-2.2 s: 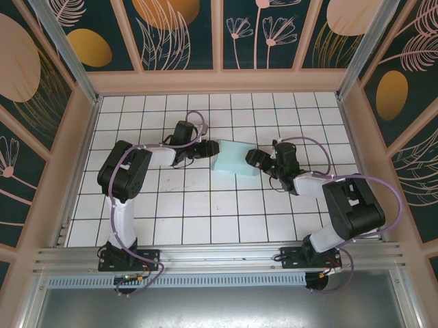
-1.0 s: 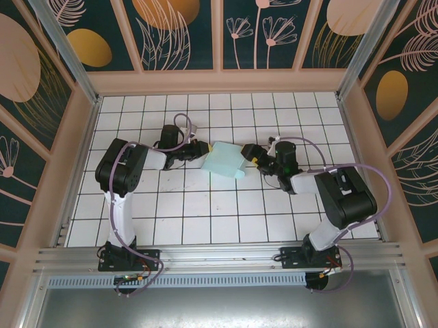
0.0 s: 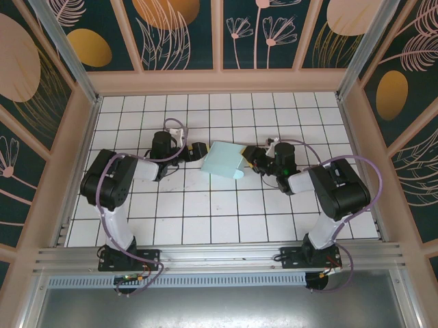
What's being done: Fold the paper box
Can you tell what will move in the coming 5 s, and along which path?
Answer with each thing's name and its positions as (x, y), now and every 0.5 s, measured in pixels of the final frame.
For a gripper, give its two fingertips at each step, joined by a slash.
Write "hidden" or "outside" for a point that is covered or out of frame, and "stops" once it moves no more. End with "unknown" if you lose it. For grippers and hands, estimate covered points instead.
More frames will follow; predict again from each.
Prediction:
light blue paper box: (224, 160) (233, 148) (239, 140) (240, 142) (239, 147) (240, 148) (238, 150) (234, 156) (229, 161) (220, 180) (220, 180)
robot's left gripper: (197, 149)/(208, 147) (191, 131)/(211, 143) (203, 136)/(220, 154) (212, 137)/(224, 152) (217, 140)/(224, 151) (219, 142)/(223, 148) (219, 143)/(223, 149) (211, 142)/(215, 150) (208, 158)/(210, 168) (198, 177)/(200, 186) (200, 177)/(201, 186)
robot's right gripper: (242, 152)/(245, 157) (248, 144)/(251, 149) (261, 131)/(263, 135) (262, 136)/(262, 141) (260, 140)/(260, 145) (260, 141)/(260, 146) (260, 138)/(261, 148) (273, 139)/(277, 147) (268, 132)/(280, 132) (243, 160)/(251, 151) (238, 170)/(241, 165)

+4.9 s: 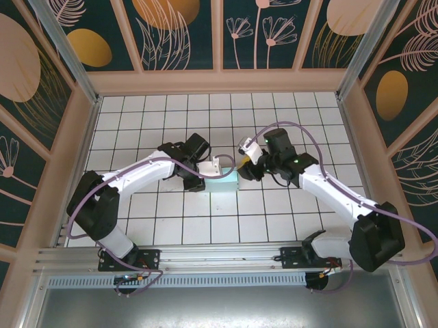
light blue paper box: (220, 180) (220, 180) (223, 176) (225, 173) (227, 170) (227, 168) stops
robot's left gripper: (200, 177)/(201, 186) (200, 177)/(201, 186) (200, 177)/(202, 185) (204, 172)/(207, 180) (206, 172)/(209, 179) (206, 170)/(210, 177) stops
robot's right gripper: (238, 169)/(242, 163) (240, 170)/(242, 167) (241, 168)/(241, 168) (242, 159)/(242, 159) (244, 160)/(244, 160) (243, 155)/(243, 155) (242, 157)/(243, 157) (249, 151)/(255, 150) (244, 153)/(249, 152) (244, 152)/(244, 152) (244, 153)/(244, 153)

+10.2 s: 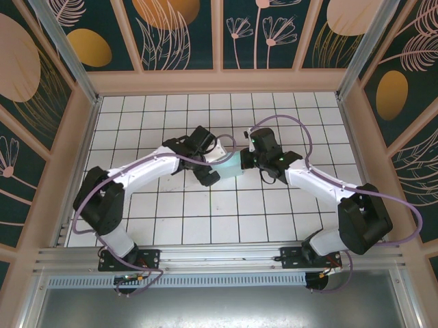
robot's left gripper: (201, 157)/(213, 177) (194, 147)/(210, 158) (193, 157)/(202, 160) (196, 157)/(201, 159) (196, 159)/(199, 160) (200, 157)/(200, 157) (204, 157)/(204, 157) (208, 157)/(208, 157) stops
robot's right gripper: (244, 154)/(244, 154) (244, 154)/(244, 154) (243, 153)/(243, 153) (243, 153)/(243, 153) (243, 153)/(243, 153) (243, 153)/(243, 153) (245, 152)/(246, 152) (247, 151)/(247, 151) (248, 154)/(248, 154) (237, 158)/(250, 155) (241, 143)/(251, 143)

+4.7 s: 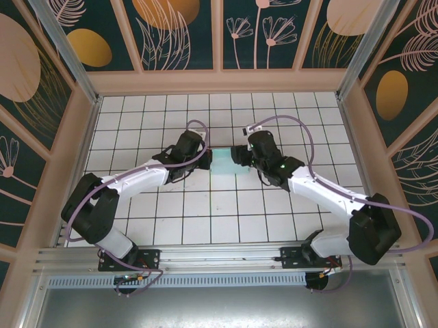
robot's left gripper: (209, 156)/(209, 156) (209, 156)/(211, 156) (202, 162)/(214, 165) (202, 166)/(220, 170) (202, 163)/(216, 163) (208, 163)/(215, 162) (211, 161)/(217, 161) (208, 162)/(217, 161) (209, 151)/(222, 151) (205, 160)/(214, 160) (204, 160)/(217, 159)
robot's right gripper: (236, 149)/(250, 145) (245, 147)/(253, 147) (245, 149)/(252, 150) (243, 149)/(251, 149) (243, 149)/(250, 150) (243, 152)/(254, 153) (249, 154)/(252, 155) (248, 153)/(259, 155) (244, 144)/(254, 145) stops

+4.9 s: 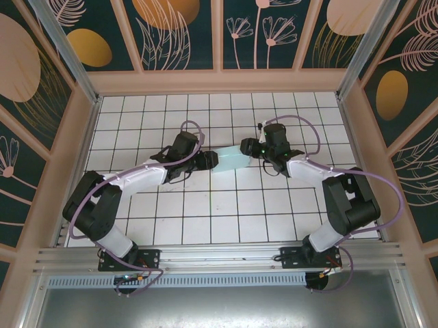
light blue paper box: (230, 159) (229, 159) (231, 160) (231, 160) (232, 160) (233, 159) (233, 159) (232, 158) (225, 157) (216, 154) (217, 154)
robot's left gripper: (205, 160)/(216, 159) (200, 157)/(208, 155) (200, 160)/(210, 158) (207, 159)/(214, 157) (210, 158)/(213, 157) (203, 149)/(220, 147) (233, 126)/(246, 143) (240, 141)/(247, 156) (230, 145)/(234, 154) (220, 148)/(222, 159) (220, 145)/(227, 168)
robot's right gripper: (243, 144)/(254, 146) (243, 145)/(253, 147) (243, 145)/(254, 147) (243, 145)/(254, 147) (246, 144)/(251, 145) (245, 137)/(259, 140) (268, 141)/(283, 146) (273, 147)/(288, 152) (271, 150)/(286, 154) (269, 153)/(284, 157) (269, 153)/(285, 158)

